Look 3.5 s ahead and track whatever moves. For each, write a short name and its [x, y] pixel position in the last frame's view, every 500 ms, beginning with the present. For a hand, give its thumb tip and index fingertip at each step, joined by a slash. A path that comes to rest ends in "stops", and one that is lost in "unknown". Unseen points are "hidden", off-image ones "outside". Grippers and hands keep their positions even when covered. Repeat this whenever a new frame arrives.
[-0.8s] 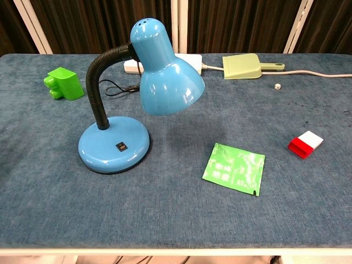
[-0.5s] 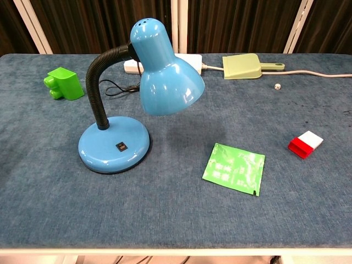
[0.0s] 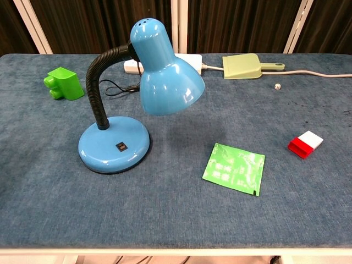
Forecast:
five-fingered robot hand: outside [18, 163]/[54, 108] [63, 174]/[99, 128] [86, 181]/[121, 140] [87, 186]/[122, 145] [83, 182]/[119, 141] outside outside

